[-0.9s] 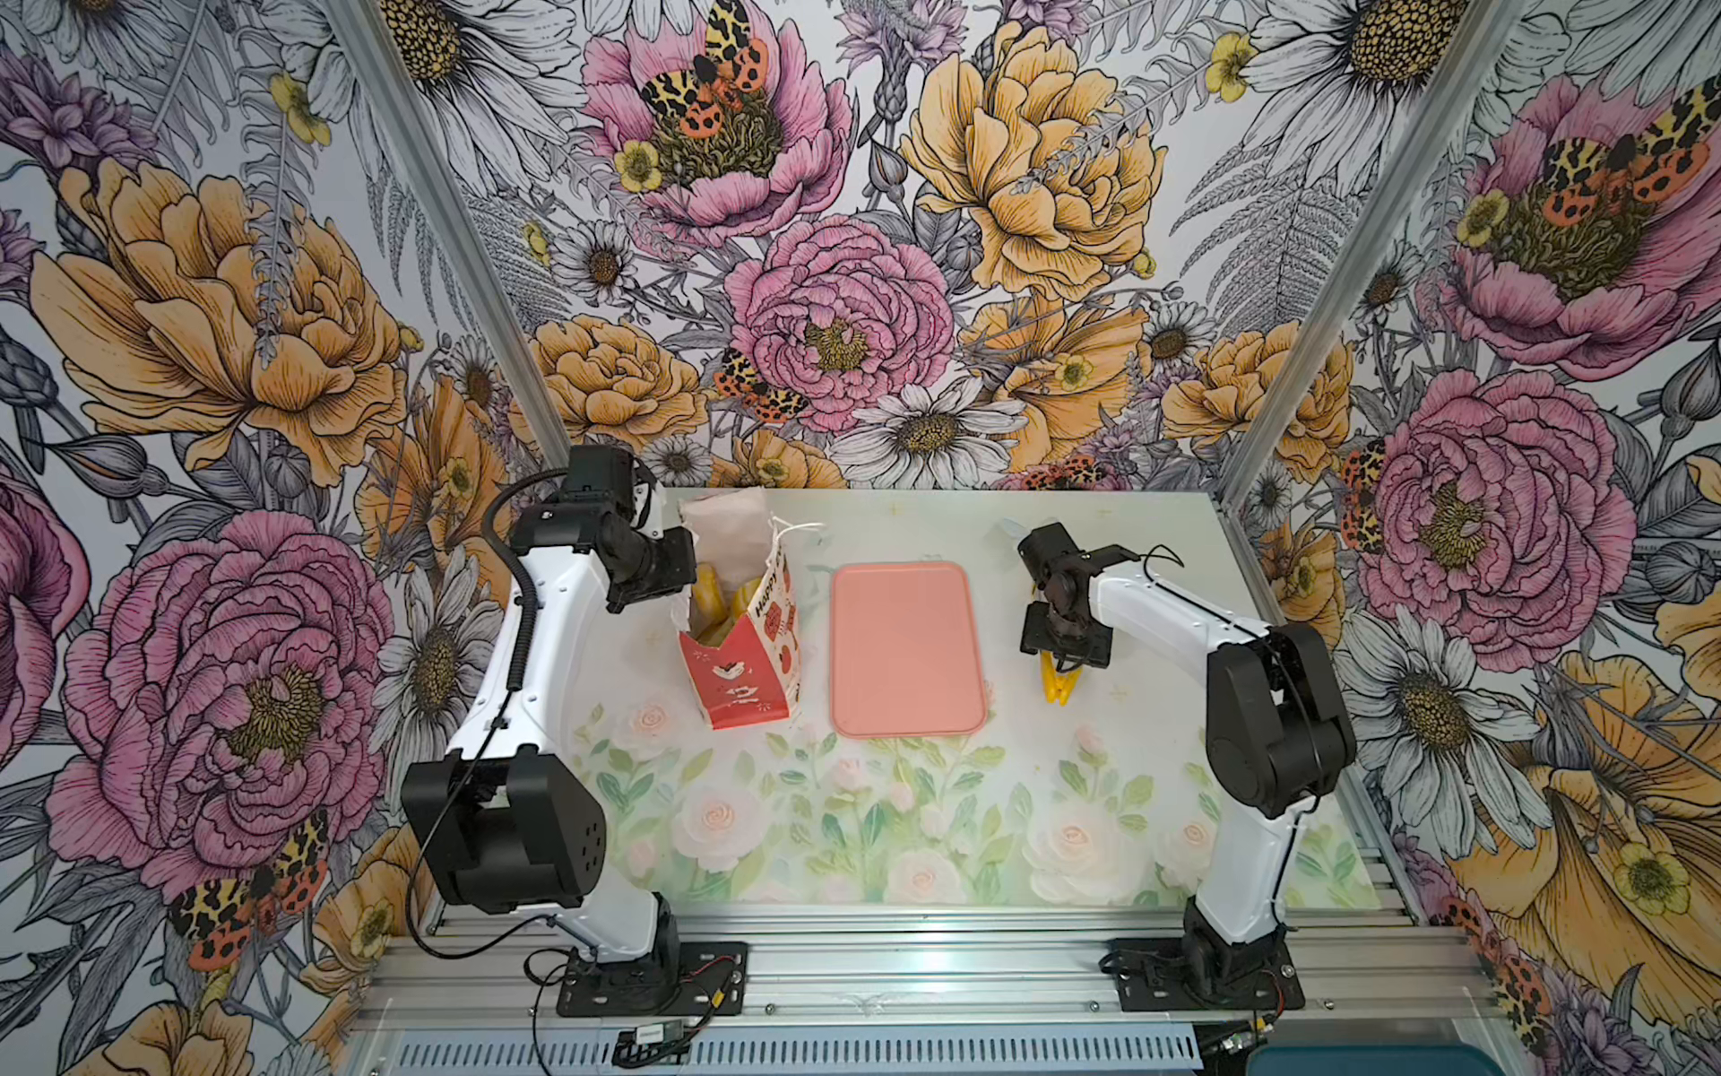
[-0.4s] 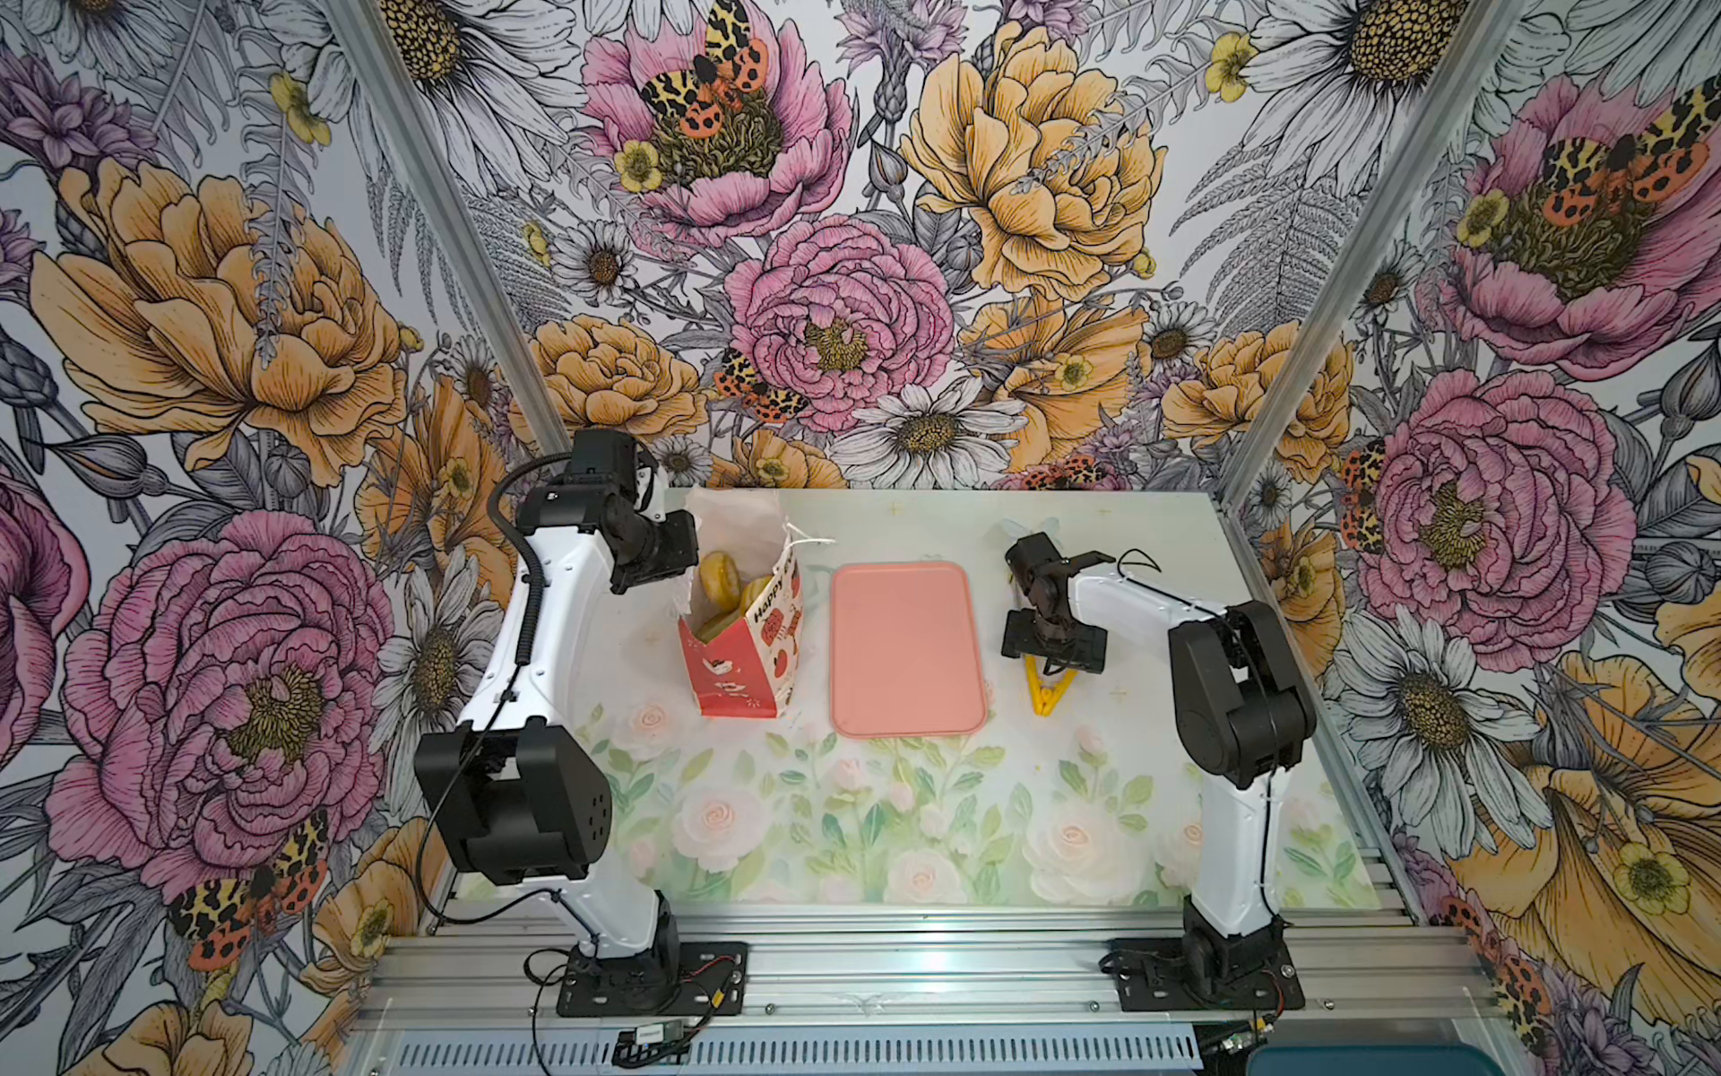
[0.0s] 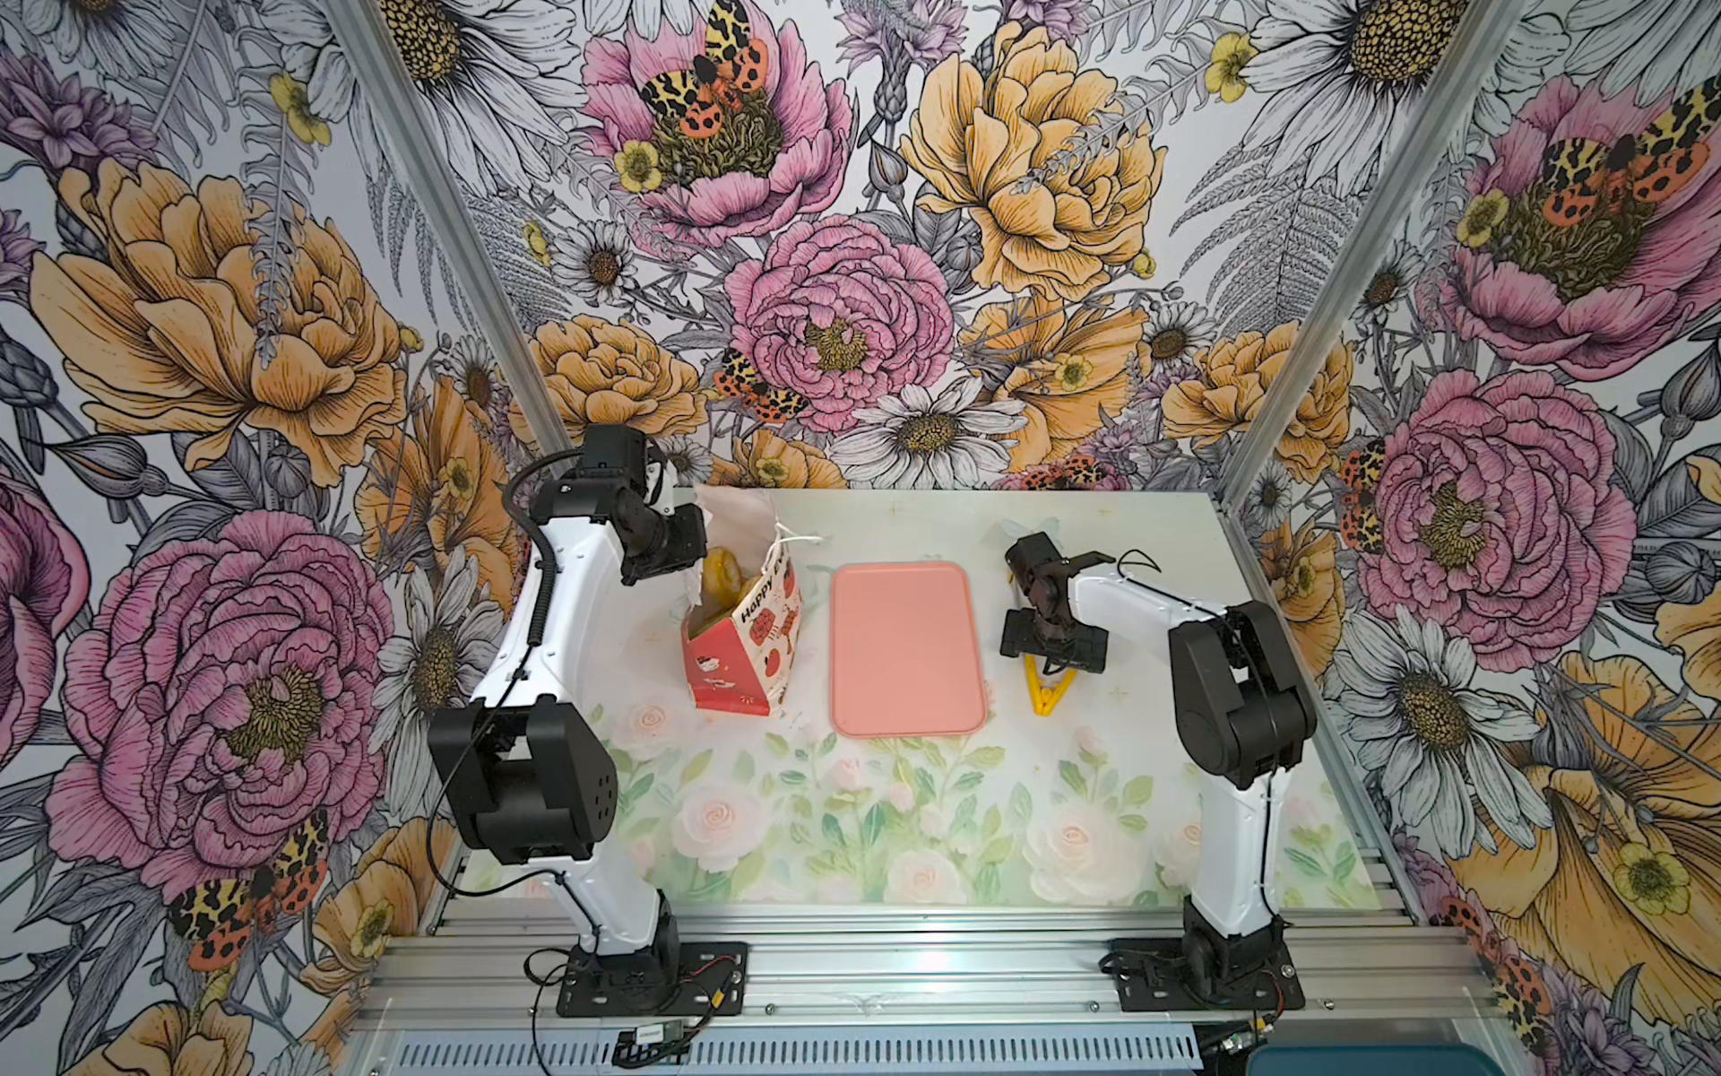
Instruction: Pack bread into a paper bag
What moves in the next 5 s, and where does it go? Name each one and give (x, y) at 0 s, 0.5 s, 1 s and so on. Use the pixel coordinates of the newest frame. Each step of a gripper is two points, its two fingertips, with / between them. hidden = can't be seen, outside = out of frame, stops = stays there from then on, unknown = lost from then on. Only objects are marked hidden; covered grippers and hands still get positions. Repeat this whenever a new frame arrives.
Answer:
robot's left gripper: (699, 553)/(700, 553) (699, 531)/(708, 528) (686, 531)/(722, 521) (660, 493)/(704, 484) (577, 540)/(651, 511) (513, 576)/(587, 534) (503, 619)/(575, 577) (560, 648)/(628, 618) (607, 634)/(674, 618) (639, 638)/(704, 629) (640, 630)/(705, 621)
robot's right gripper: (1020, 652)/(1083, 664) (1021, 648)/(1084, 661) (1020, 647)/(1083, 659) (1021, 643)/(1084, 655) (1030, 589)/(1097, 595) (1051, 558)/(1120, 558) (1049, 553)/(1119, 552) (1058, 548)/(1128, 545) (1085, 560)/(1155, 553) (1097, 582)/(1165, 574) (1102, 590)/(1171, 584)

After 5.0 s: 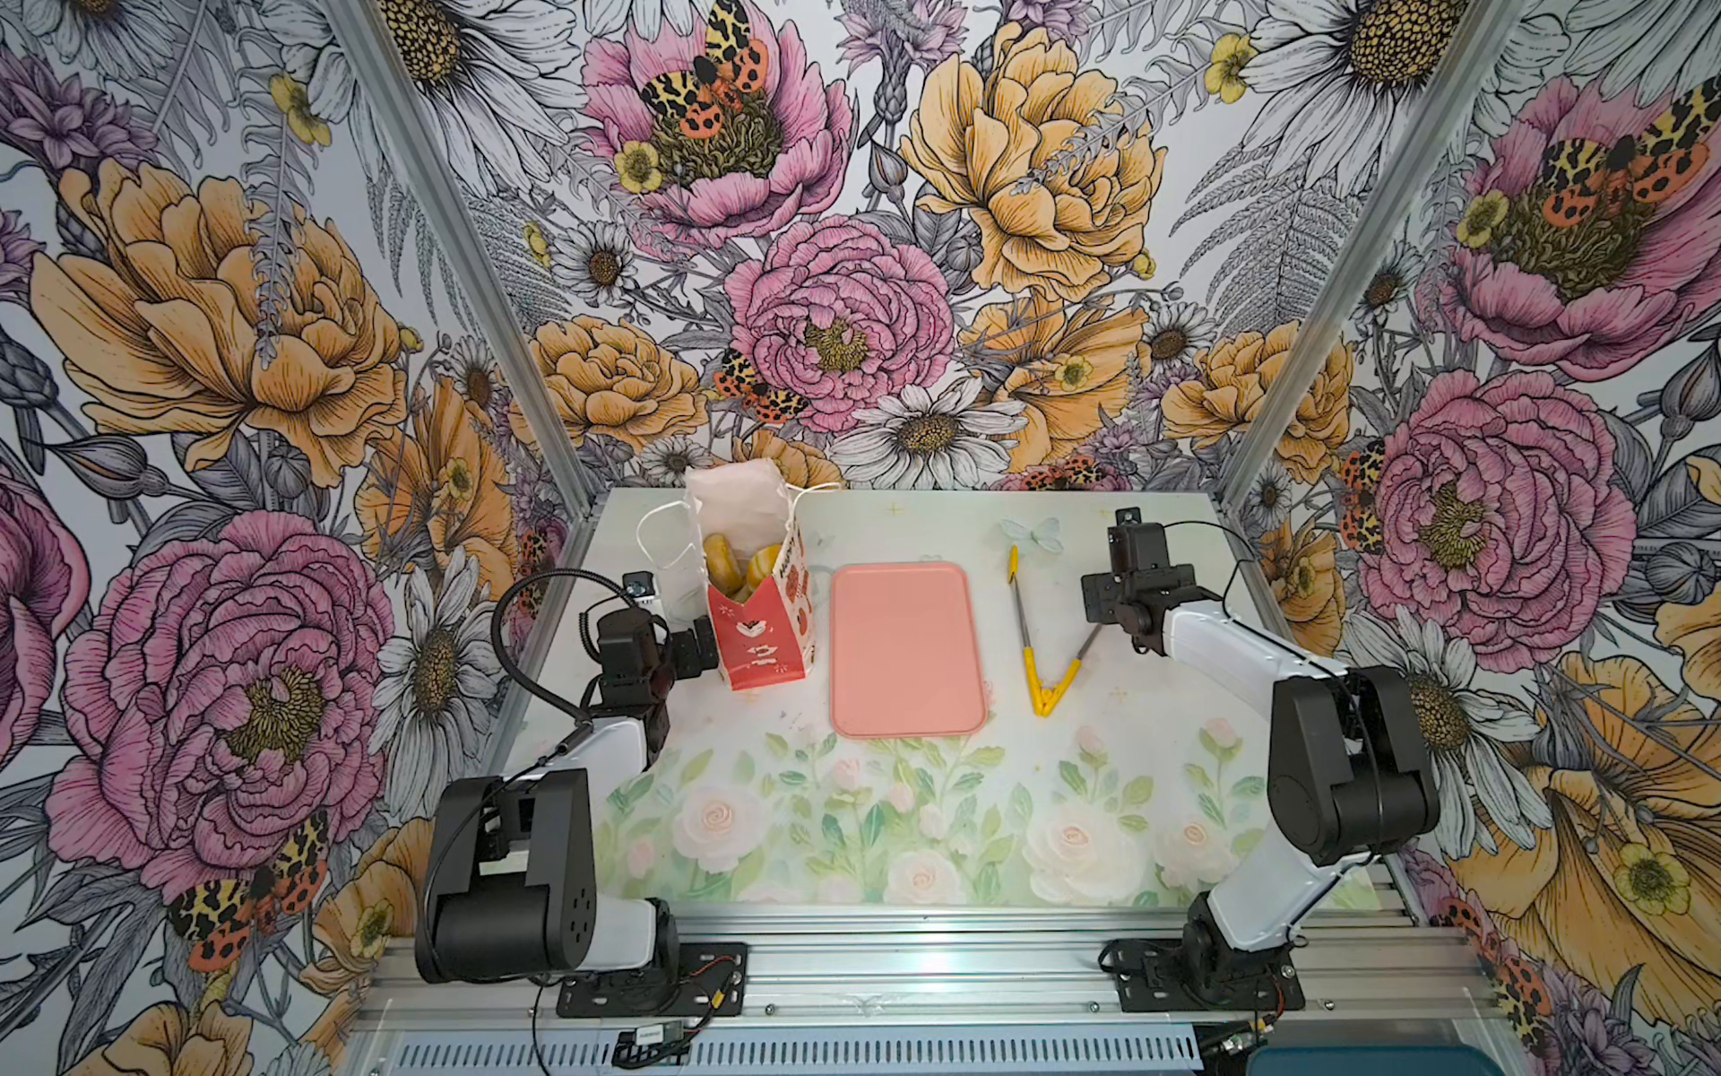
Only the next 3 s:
robot's right gripper: (1102, 590)/(1171, 584) (1124, 600)/(1195, 601) (1132, 592)/(1202, 595) (1104, 633)/(1169, 632) stops

